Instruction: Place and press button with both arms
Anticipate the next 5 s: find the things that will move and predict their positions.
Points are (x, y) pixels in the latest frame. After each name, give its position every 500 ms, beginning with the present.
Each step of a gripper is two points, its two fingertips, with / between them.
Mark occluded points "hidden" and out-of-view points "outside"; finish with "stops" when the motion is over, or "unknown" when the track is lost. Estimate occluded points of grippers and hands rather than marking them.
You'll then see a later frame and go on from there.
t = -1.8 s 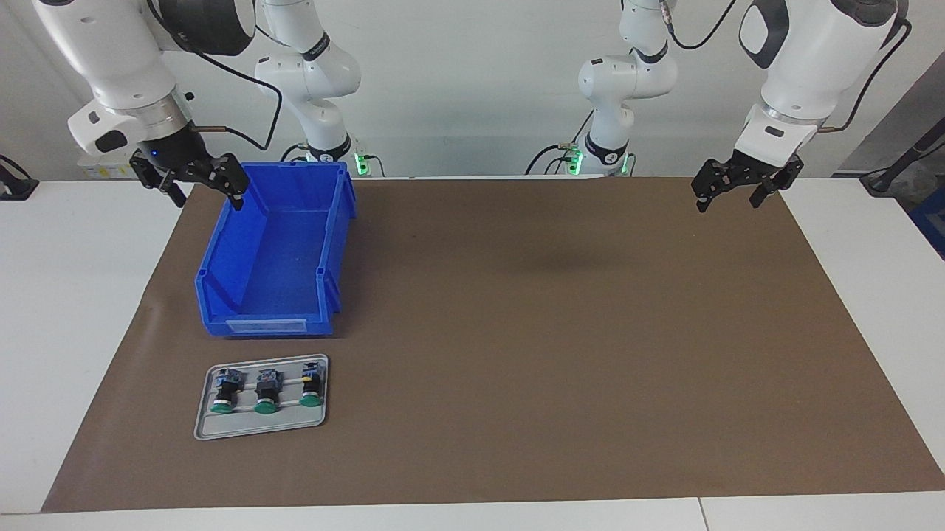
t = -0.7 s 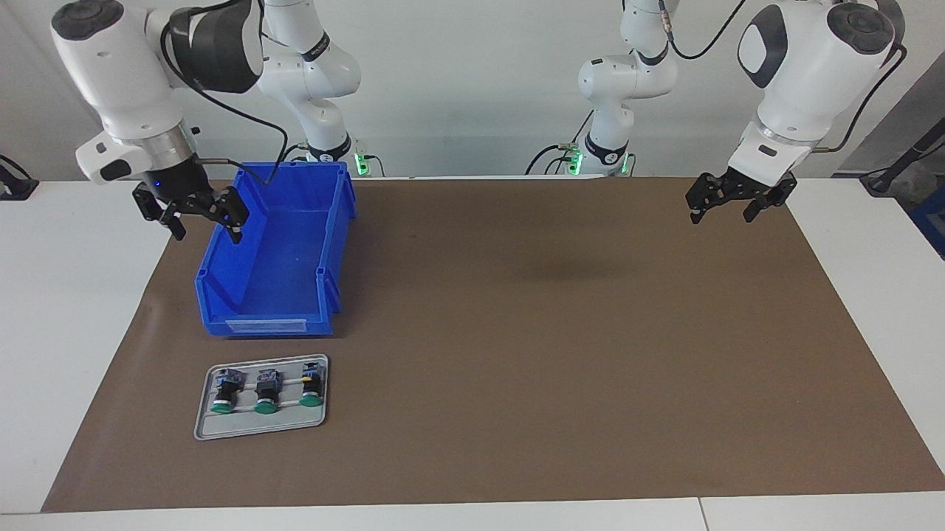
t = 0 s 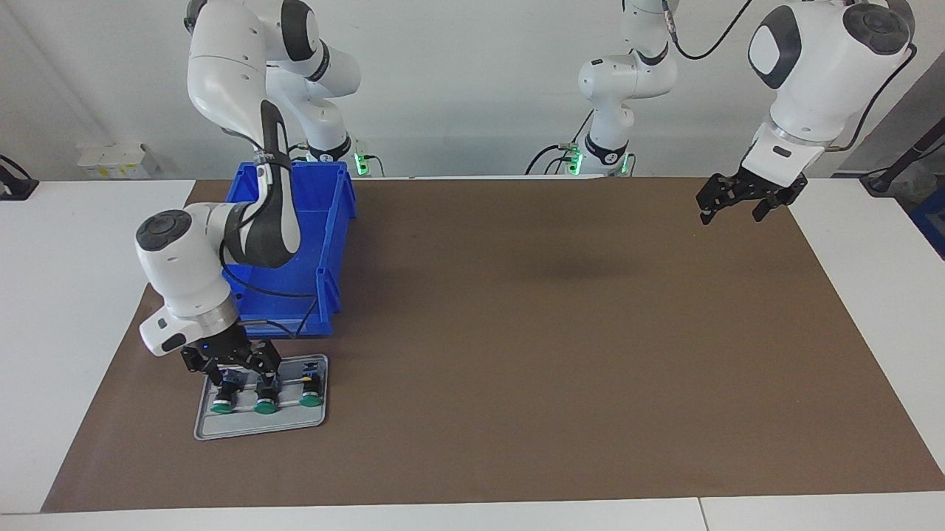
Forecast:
green push button: (267, 391) (267, 391) (267, 391) (288, 378) (315, 363) (356, 345) (483, 314) (537, 295) (550, 287) stops
robot's left gripper: (708, 220)/(757, 216) (708, 220)/(757, 216) (708, 220)/(757, 216) (708, 220)/(757, 216) (708, 220)/(757, 216) (708, 220)/(757, 216) (708, 220)/(757, 216) (708, 220)/(757, 216) (706, 220)/(755, 216) (702, 218)/(752, 215) (667, 230)/(718, 238)
robot's right gripper: (229, 389)/(274, 388) (245, 395)/(284, 392) (256, 402)/(276, 400) (243, 399)/(259, 400) (247, 366)/(259, 376) (421, 323)/(426, 336) (501, 299)/(505, 310) (532, 294)/(536, 304) (538, 286)/(543, 296) (537, 284)/(545, 299) (534, 266)/(550, 292)

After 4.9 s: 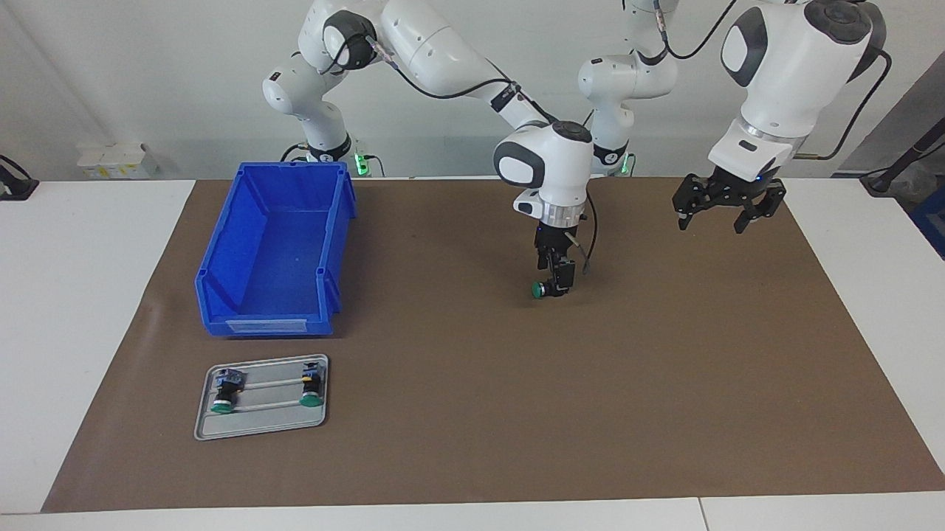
robot's left gripper: (674, 228)/(727, 234) (644, 225)/(691, 248) (605, 232)/(637, 263) (577, 245)/(601, 275) (561, 258)/(582, 286) (549, 272)/(565, 299) (537, 271)/(552, 297) (533, 269)/(547, 294) (530, 275)/(543, 300) stops
robot's right gripper: (539, 267)/(554, 293) (450, 263)/(475, 289) (287, 249)/(326, 270) (178, 225)/(227, 237) (139, 188)/(191, 198) (174, 200)/(229, 203) (165, 193)/(222, 194) stops

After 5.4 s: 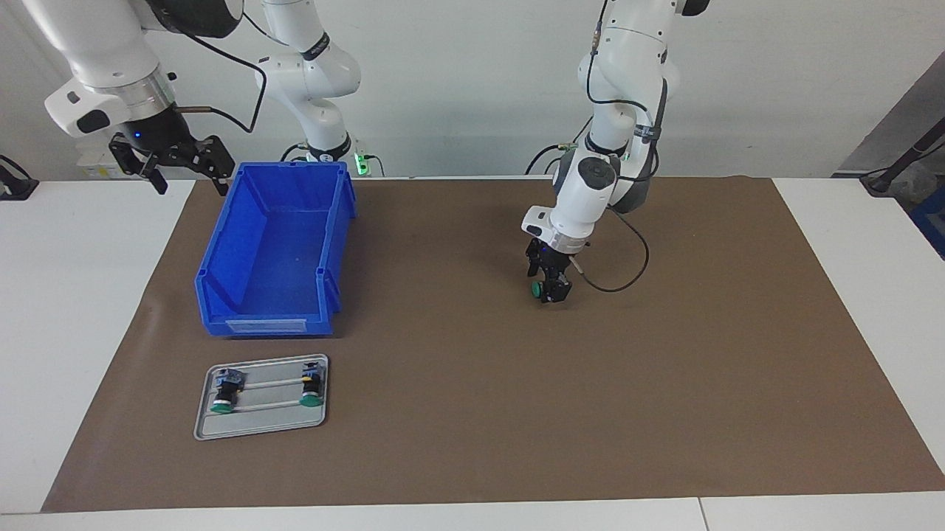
green push button: (551, 288) (551, 287) (551, 286) (551, 285) (563, 287) (575, 289) (600, 291) (644, 293) (644, 287) (624, 277) (600, 275)
robot's left gripper: (530, 277)/(545, 302) (532, 277)/(546, 301) (534, 281)/(544, 297) (537, 284)/(543, 295) (548, 289)/(555, 300) (561, 289)/(570, 301) (593, 290)/(602, 304) (633, 288)/(642, 303) (636, 283)/(645, 298) (610, 270)/(617, 284) (581, 272)/(587, 286)

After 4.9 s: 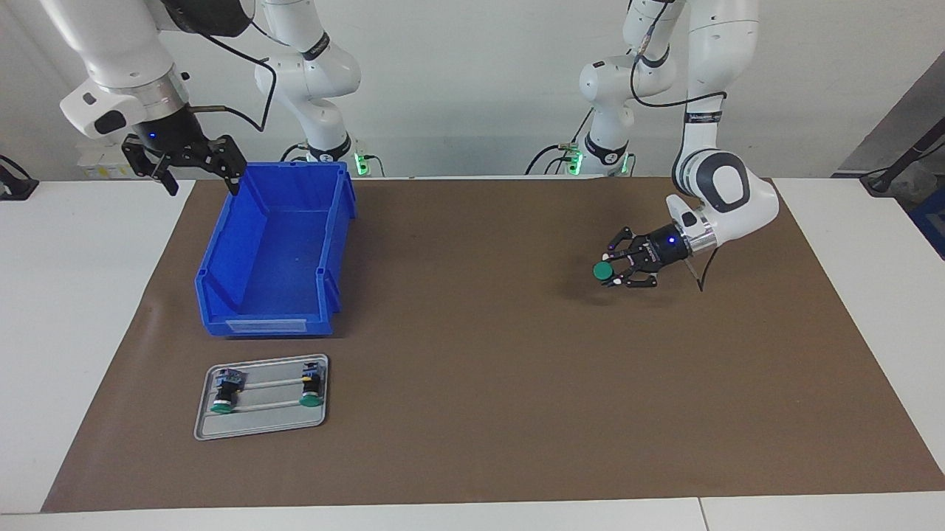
green push button: (605, 274) (568, 277) (547, 274) (541, 275) (542, 277) (541, 276) (541, 275) (540, 273) stops
robot's left gripper: (587, 271)/(594, 285) (560, 273)/(566, 287) (539, 270)/(546, 284) (532, 269)/(538, 283) (533, 274)/(540, 287) (536, 271)/(541, 284) (534, 268)/(539, 282) (532, 266)/(537, 279) (530, 262)/(535, 275) (530, 262)/(535, 275) (530, 257)/(541, 282)

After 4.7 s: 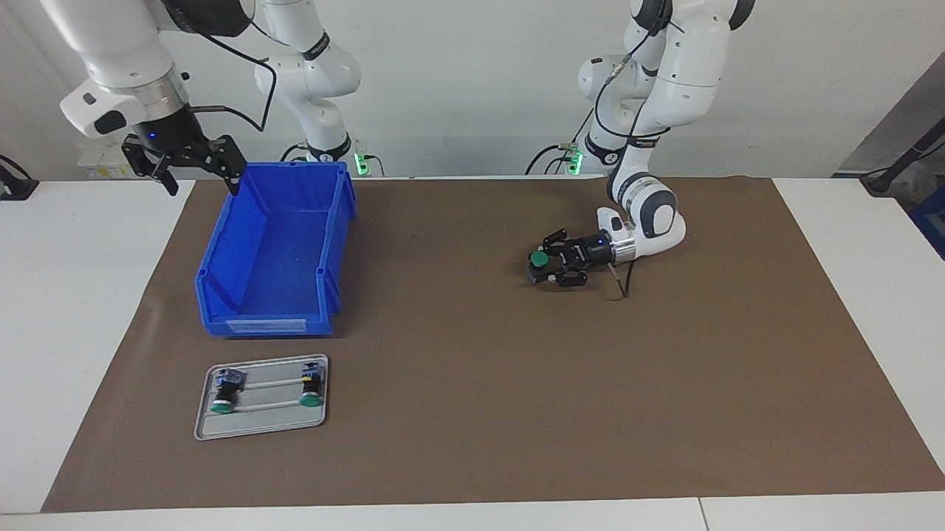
robot's left gripper: (530, 260)/(537, 278) (531, 253)/(544, 284) (531, 253)/(545, 285) (533, 253)/(546, 285) (543, 255)/(558, 287) (570, 263)/(586, 297) (589, 263)/(603, 302) (565, 268)/(585, 300) (533, 268)/(553, 281) (547, 260)/(547, 260) (542, 255)/(543, 255)

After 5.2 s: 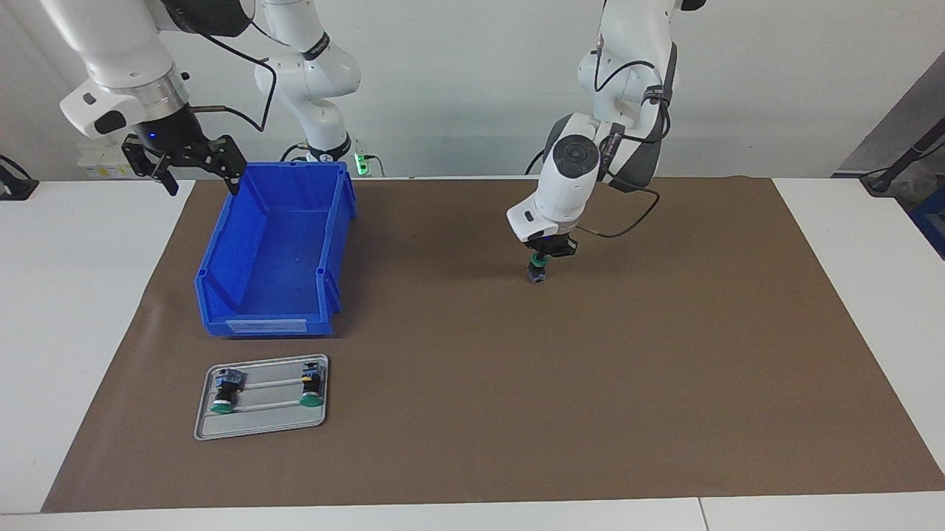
robot's left gripper: (540, 256)/(541, 256) (538, 257)/(539, 257) (539, 258)/(539, 258) (539, 260)/(540, 260) (593, 279)/(596, 280) (668, 273)/(695, 277) (706, 246)/(736, 248) (697, 237)/(750, 240) (697, 238)/(751, 242) (699, 242)/(754, 245) (704, 242)/(758, 244)

